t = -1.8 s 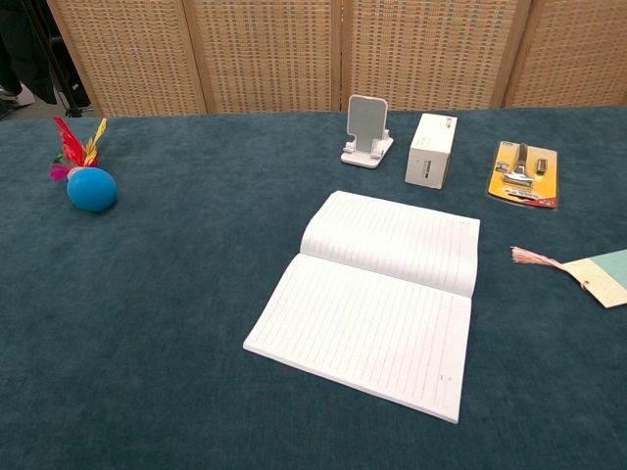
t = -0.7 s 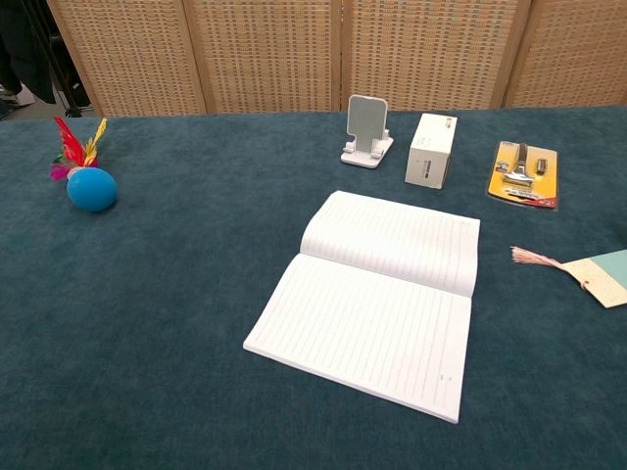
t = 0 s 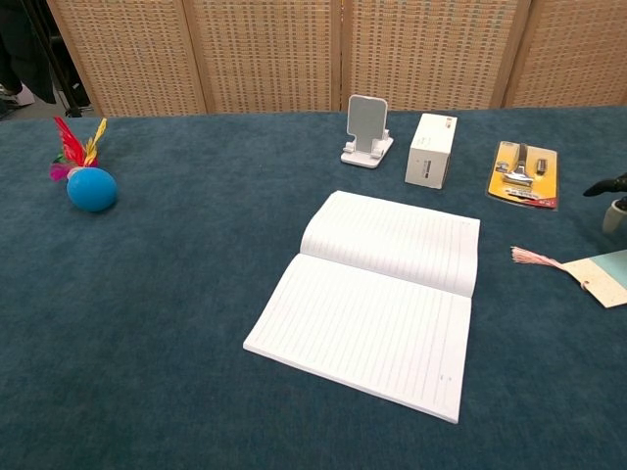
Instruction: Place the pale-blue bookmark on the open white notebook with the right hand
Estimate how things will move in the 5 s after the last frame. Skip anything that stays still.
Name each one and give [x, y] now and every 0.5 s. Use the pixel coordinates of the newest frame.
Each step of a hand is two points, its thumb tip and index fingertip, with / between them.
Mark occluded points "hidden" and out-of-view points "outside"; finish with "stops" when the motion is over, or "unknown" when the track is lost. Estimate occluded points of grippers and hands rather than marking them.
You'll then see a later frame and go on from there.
pale-blue bookmark with pink tassel: [611, 275] [611, 275] [611, 275] [610, 273] [601, 237] [562, 171] [490, 108] [390, 153] [324, 215] [324, 250] [337, 267]
five-fingered robot hand: [625, 269]/[607, 231] [625, 284]/[607, 244] [625, 290]/[604, 249] [625, 292]/[603, 252] [621, 262]/[585, 219] [576, 198]/[533, 149] [486, 128]/[456, 78] [377, 170]/[362, 122] [306, 233]/[302, 188] [307, 267]/[308, 221] [320, 284]/[328, 242]

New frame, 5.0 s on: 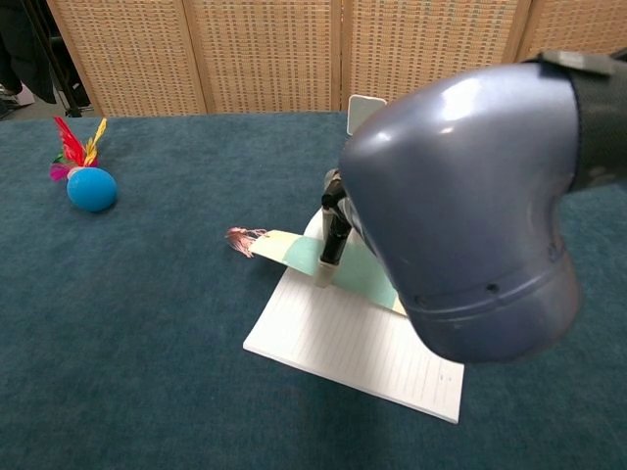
pale-blue bookmark with pink tassel: [337, 267] [330, 281] [329, 284] [329, 284] [329, 284] [329, 284] [329, 284] [336, 288] [355, 291] [370, 295] [375, 297]
five-fingered robot hand: [320, 284]/[328, 242] [313, 271]/[319, 199] [306, 177]/[282, 153] [333, 214]/[291, 233] [372, 256]/[311, 269] [395, 274]/[325, 272] [409, 290]/[341, 289] [425, 311]/[353, 305] [449, 325]/[372, 312] [467, 329]/[389, 314] [474, 329]/[396, 315]

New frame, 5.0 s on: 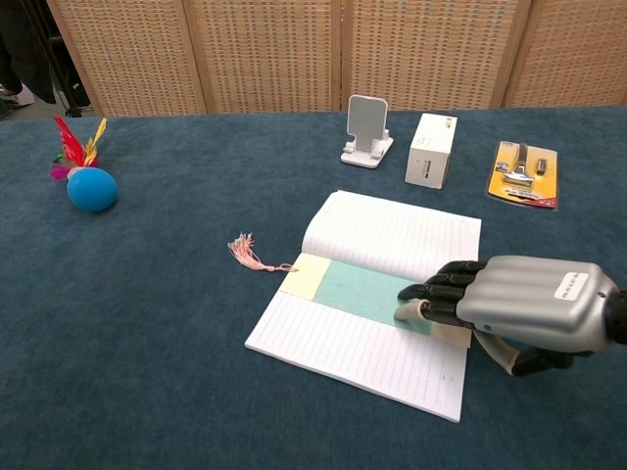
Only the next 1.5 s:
five-fingered robot hand: [474, 329]/[396, 315] [480, 329]/[402, 315] [485, 327]/[406, 314] [472, 284]/[382, 270]

